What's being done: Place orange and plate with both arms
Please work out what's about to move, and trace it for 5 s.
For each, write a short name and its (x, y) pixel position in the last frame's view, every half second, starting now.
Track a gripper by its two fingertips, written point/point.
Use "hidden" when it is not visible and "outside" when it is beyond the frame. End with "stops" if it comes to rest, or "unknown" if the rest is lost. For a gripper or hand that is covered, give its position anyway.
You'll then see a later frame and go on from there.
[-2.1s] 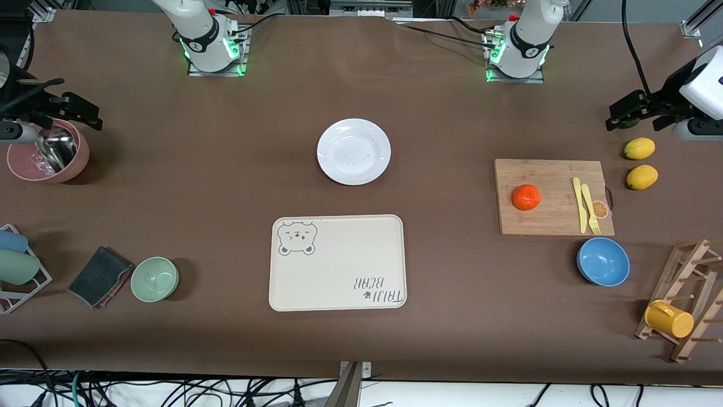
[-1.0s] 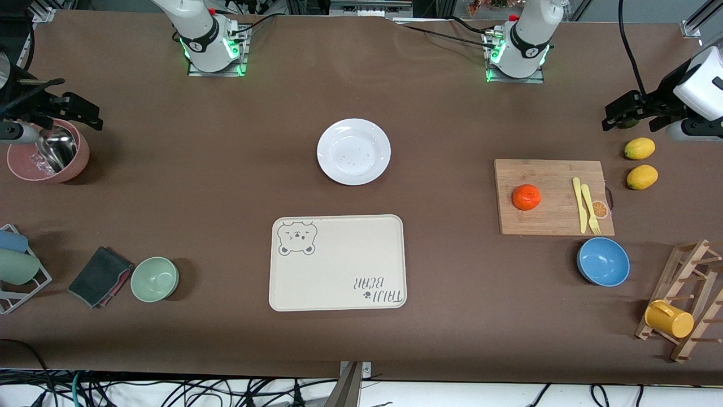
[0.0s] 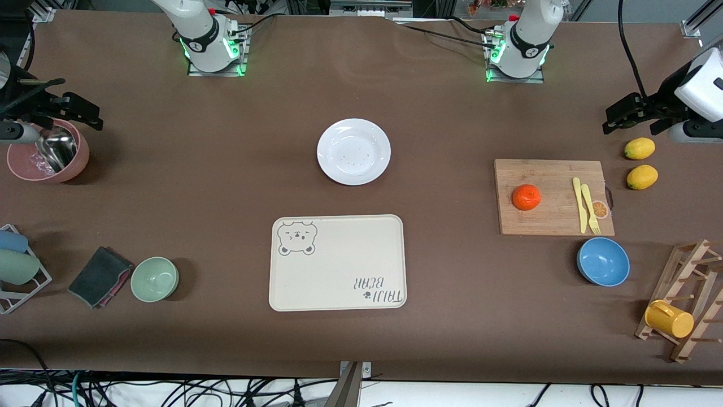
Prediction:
robot's left gripper: (606, 129)/(650, 130) (606, 130)/(650, 130) (606, 130)/(650, 130) (606, 130)/(650, 131) (606, 130)/(650, 131) (606, 130)/(649, 131) (600, 142)/(642, 142) (586, 166)/(625, 165) (548, 175)/(583, 174) (532, 185)/(563, 183) (520, 198)/(550, 194)

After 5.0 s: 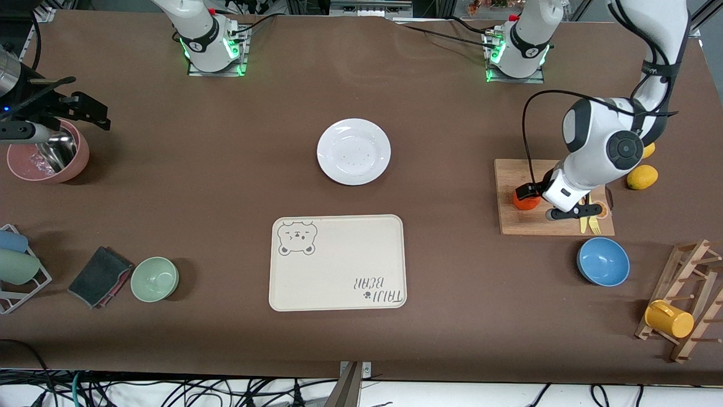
orange: (526, 197) (526, 197) (527, 197) (512, 192) (453, 173) (397, 160) (370, 153) (352, 146) (353, 142) stops
robot's left gripper: (520, 197)/(550, 193) (516, 201)/(545, 197) (517, 202)/(539, 200) (513, 197)/(535, 195) (439, 169)/(461, 169) (378, 164)/(399, 162) (347, 156)/(366, 153) (344, 147)/(363, 143) (343, 144)/(365, 138) (356, 159)/(382, 148) (427, 168)/(458, 159)
robot's right gripper: (61, 126)/(106, 126) (68, 127)/(114, 125) (68, 127)/(114, 125) (68, 127)/(114, 125) (68, 126)/(114, 125) (66, 126)/(112, 125) (63, 126)/(109, 125) (70, 122)/(115, 121) (76, 119)/(120, 117) (107, 132)/(146, 128) (191, 150)/(218, 146)

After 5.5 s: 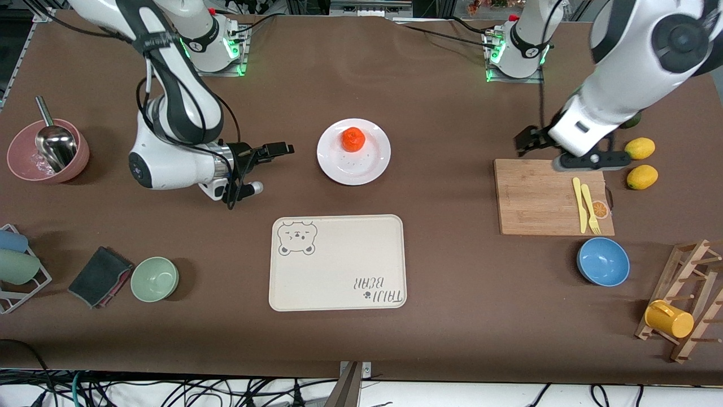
orange: (352, 139) (352, 139) (352, 139) (352, 139) (356, 138) (368, 156) (358, 173) (338, 190) (318, 226) (338, 256) (350, 261)
white plate: (354, 151) (354, 151) (354, 151) (354, 151) (357, 150) (358, 153) (346, 174) (328, 203) (336, 228) (346, 240) (339, 249)
robot's left gripper: (517, 153)/(556, 152) (609, 138)/(654, 144) (637, 133)/(684, 139) (639, 141)/(686, 147) (646, 152)/(695, 157) (655, 140)/(704, 144) (660, 139)/(709, 142) (663, 138)/(712, 141) (657, 139)/(704, 143) (653, 139)/(700, 143) (651, 139)/(698, 143)
robot's right gripper: (269, 157)/(291, 149) (291, 162)/(304, 151) (314, 166)/(324, 156) (326, 166)/(338, 154) (334, 163)/(340, 158) (336, 162)/(336, 161) (330, 179)/(330, 179) (300, 214)/(300, 214) (309, 237)/(309, 236) (320, 246)/(321, 246) (313, 256)/(313, 255)

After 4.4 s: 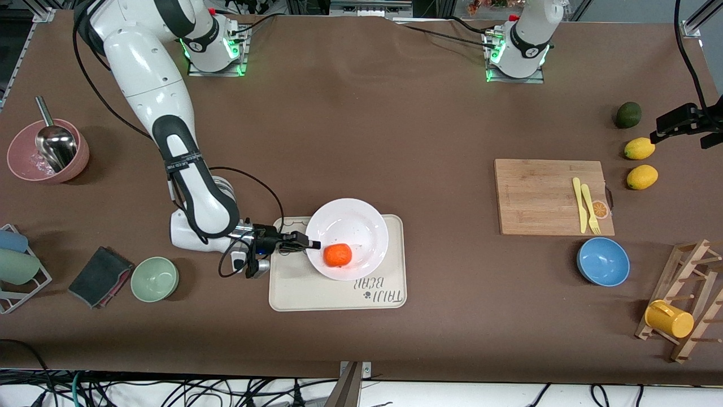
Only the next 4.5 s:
white plate: (347, 239) (339, 248) stops
robot's left gripper: (654, 139)/(701, 143) (652, 139)/(699, 143) (646, 138)/(692, 144) (646, 138)/(692, 144) (646, 138)/(692, 144) (645, 137)/(691, 144) (632, 137)/(678, 144) stops
robot's right gripper: (320, 246)/(321, 245) (313, 254)/(314, 253) (305, 260)/(313, 254) (271, 259)/(289, 244) (216, 250)/(242, 232) (137, 216)/(172, 197) (93, 139)/(137, 131) (50, 117)/(96, 117) (42, 126)/(90, 125) (43, 135)/(90, 135)

